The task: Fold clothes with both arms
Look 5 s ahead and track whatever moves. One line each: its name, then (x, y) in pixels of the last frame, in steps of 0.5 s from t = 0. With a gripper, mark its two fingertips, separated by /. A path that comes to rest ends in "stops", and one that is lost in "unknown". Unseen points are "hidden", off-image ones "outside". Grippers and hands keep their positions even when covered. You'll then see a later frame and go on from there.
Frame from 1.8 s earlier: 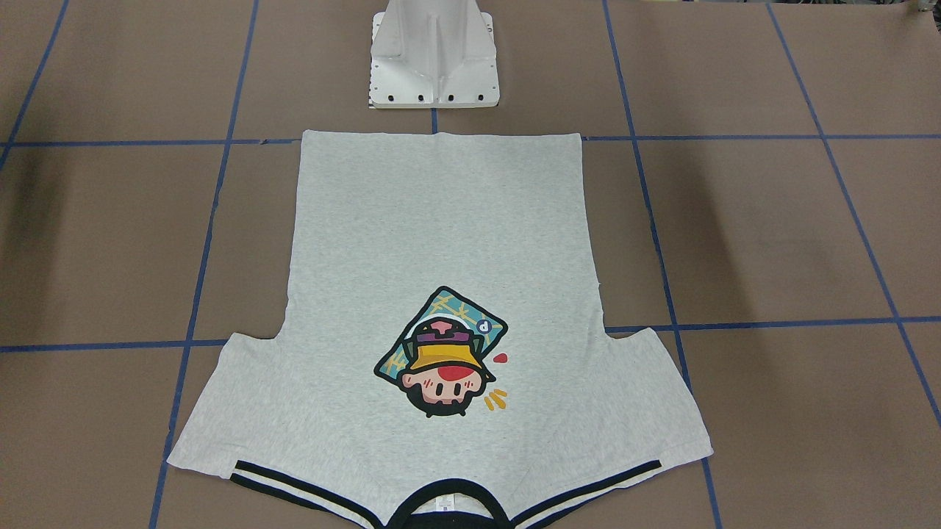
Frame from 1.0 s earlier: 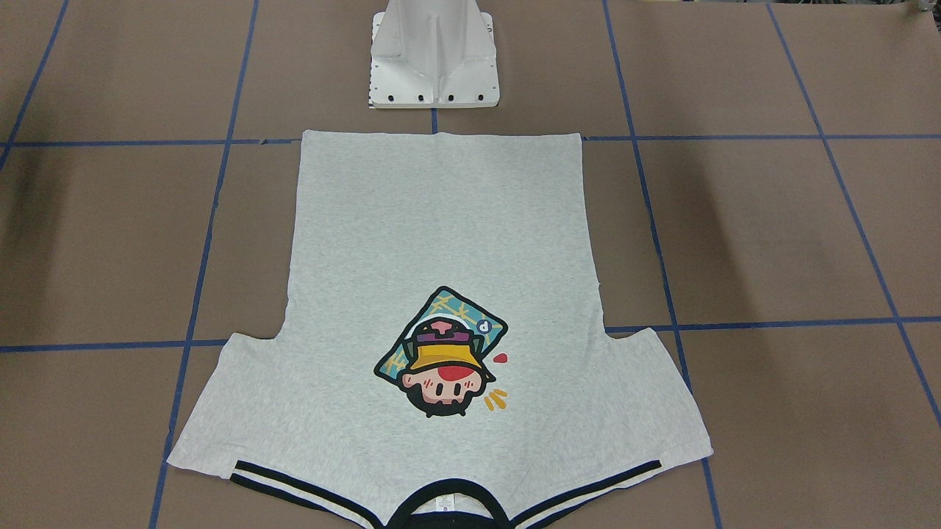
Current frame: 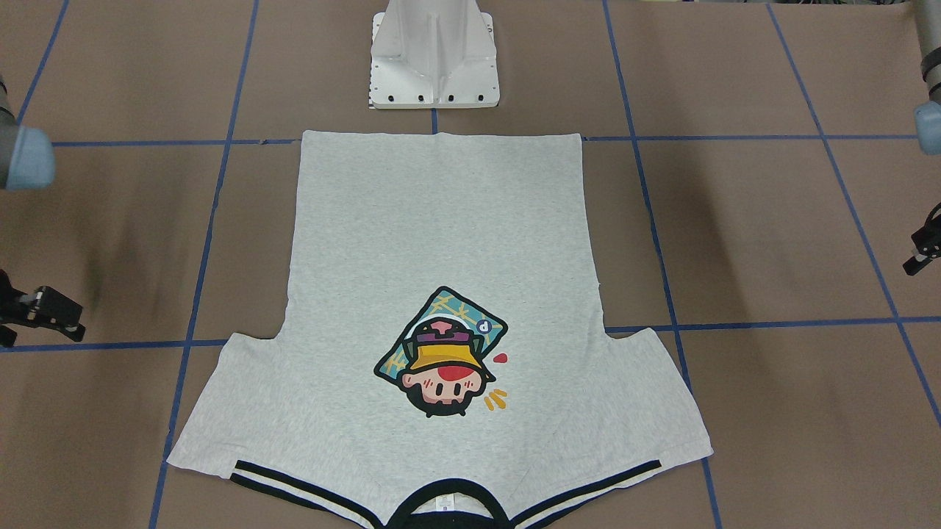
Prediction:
robot's right gripper: (79, 338)/(16, 343) (149, 425)/(94, 425) (198, 454)/(144, 450) (199, 474)/(148, 466) (186, 479)/(169, 476) (180, 467)/(180, 467) (183, 462)/(161, 460) (189, 463)/(146, 457) (187, 470)/(156, 465) (177, 470)/(177, 470) (241, 455)/(241, 454)

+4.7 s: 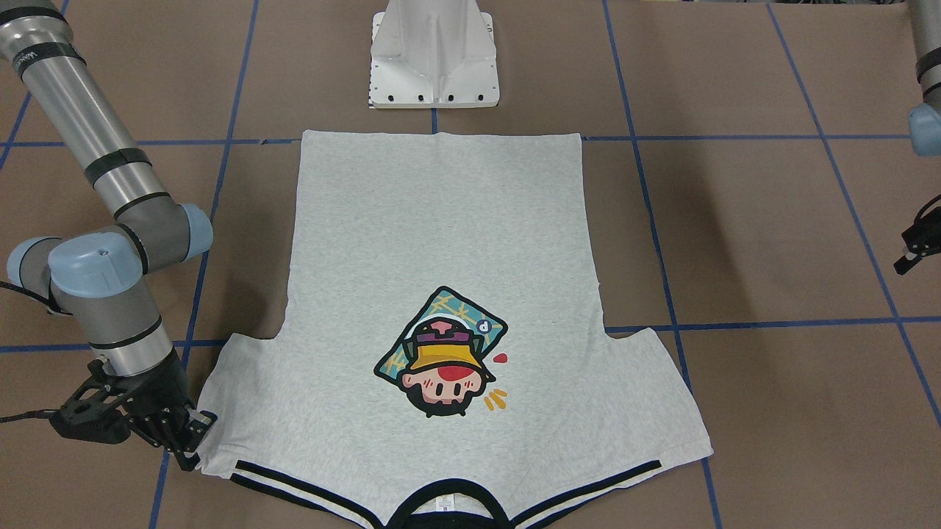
robot's left gripper: outside/(899, 272) outside/(898, 271) outside/(898, 263) outside/(893, 264) (901, 316)/(851, 302) (806, 367)/(758, 360) (760, 402)/(715, 404) (726, 426)/(690, 441) (723, 444)/(690, 459) (716, 451)/(691, 461) (702, 458)/(701, 459)
robot's right gripper: (194, 467)/(194, 467) (295, 452)/(295, 452) (326, 469)/(326, 469) (336, 475)/(316, 469) (352, 436)/(299, 427) (302, 366)/(251, 364) (290, 357)/(240, 355) (277, 349)/(227, 347) (275, 346)/(226, 344) (280, 345)/(231, 343) (283, 344)/(234, 342)

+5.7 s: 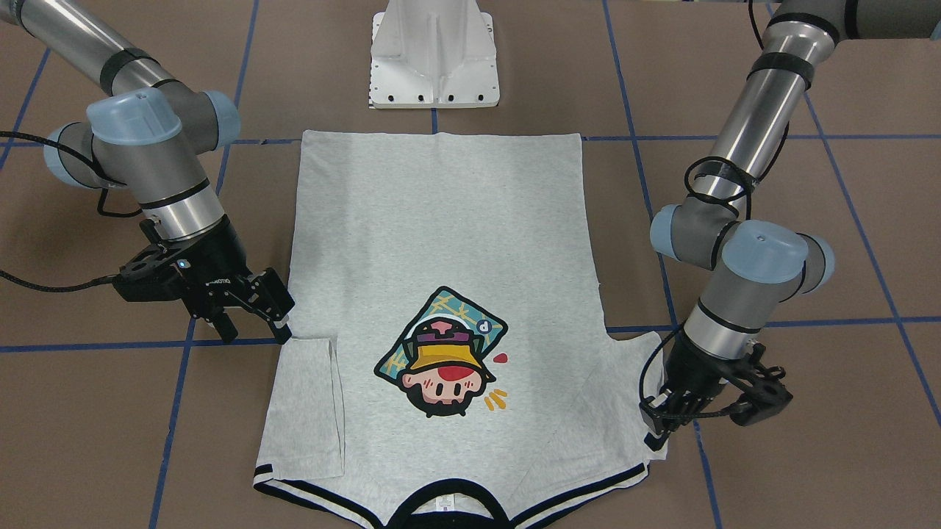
robot's left gripper: (655, 449)/(654, 449) (588, 450)/(588, 450) (586, 462)/(586, 463) (583, 449)/(564, 456) (575, 391)/(552, 395) (592, 331)/(570, 331) (592, 323)/(569, 323) stops
robot's right gripper: (285, 342)/(236, 342) (286, 343)/(237, 342) (288, 345)/(238, 344) (314, 341)/(262, 338) (381, 268)/(329, 262) (370, 189)/(326, 179) (350, 162)/(315, 145) (332, 157)/(301, 138) (326, 149)/(297, 130) (324, 146)/(300, 128) (320, 144)/(304, 133)

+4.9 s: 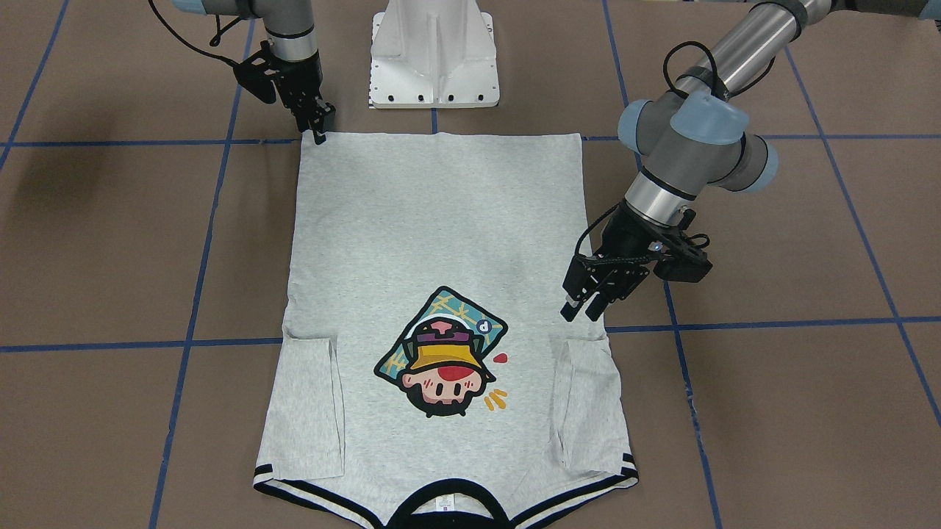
grey cartoon-print T-shirt: (444, 335) (444, 334) (444, 334) (444, 334) (444, 334) (444, 334) (444, 334) (444, 334) (444, 334) (445, 328) (447, 315)
robot's left gripper: (589, 320)/(566, 320) (595, 318)/(572, 319) (572, 272)/(550, 272) (566, 185)/(543, 187) (567, 143)/(544, 150) (573, 135)/(550, 144) (577, 135)/(555, 145) (579, 137)/(558, 147) (575, 141)/(564, 146) (568, 135)/(567, 136) (570, 106)/(569, 107)
robot's right gripper: (322, 145)/(303, 130) (308, 133)/(307, 133) (308, 129)/(307, 129) (311, 127)/(310, 127) (311, 127)/(310, 127) (311, 126)/(310, 126) (311, 126)/(310, 126) (311, 126)/(310, 126) (311, 126)/(310, 126) (312, 125)/(311, 125) (315, 109)/(314, 108)

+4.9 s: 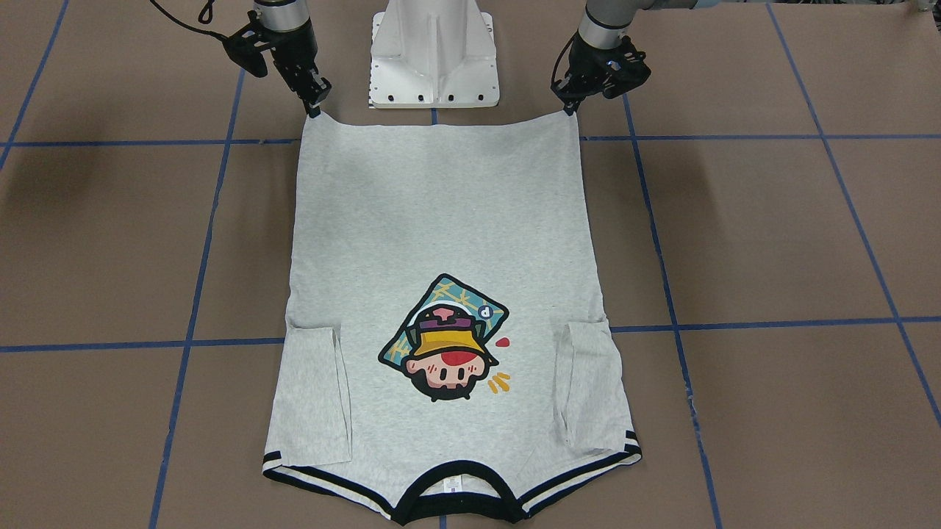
grey cartoon-print T-shirt: (447, 320) (446, 298) (446, 303) (447, 324) (448, 345) (448, 355) (449, 361) stops
robot's left gripper: (568, 114)/(567, 115) (568, 91)/(567, 92) (575, 100)/(574, 100) (594, 170)/(593, 170) (618, 253)/(617, 253) (636, 311)/(635, 311) (640, 360)/(639, 360) (644, 383)/(643, 383) (639, 389)/(638, 389) (644, 392)/(638, 394) (650, 393)/(639, 396)
robot's right gripper: (314, 116)/(314, 116) (305, 80)/(305, 80) (297, 94)/(296, 93) (300, 172)/(299, 171) (265, 255)/(264, 254) (258, 344)/(257, 343) (256, 396)/(254, 395) (262, 415)/(261, 414) (263, 418)/(262, 417) (265, 419)/(264, 418) (268, 427)/(261, 423)

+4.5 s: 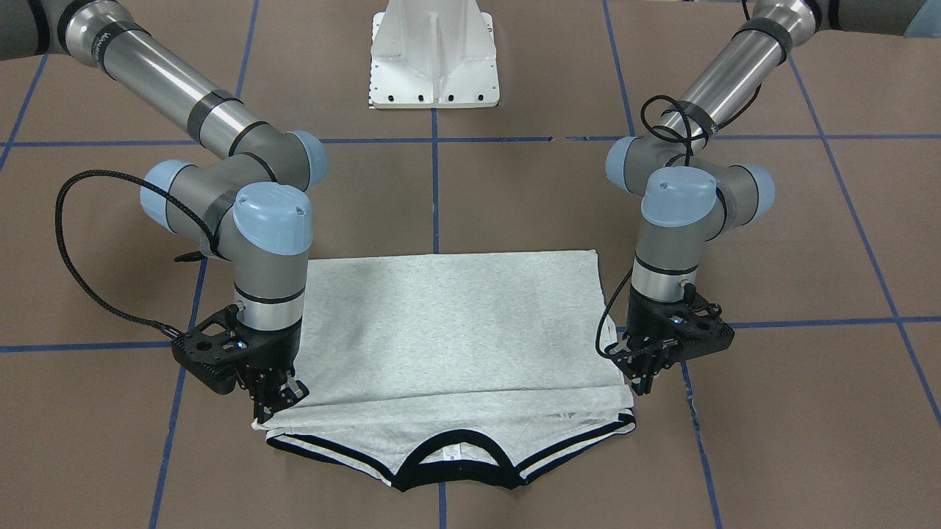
grey cartoon-print T-shirt: (450, 364) (450, 364) (450, 364) (450, 364) (450, 364) (450, 364) (450, 364) (448, 361) (444, 351) (439, 341) (426, 314)
robot's right gripper: (265, 419)/(264, 418) (267, 427)/(261, 422) (291, 394)/(276, 383) (309, 315)/(287, 302) (302, 291)/(280, 272) (305, 282)/(284, 263) (304, 279)/(283, 261) (303, 283)/(283, 265) (299, 278)/(294, 273) (299, 259)/(298, 258) (306, 162)/(305, 161)

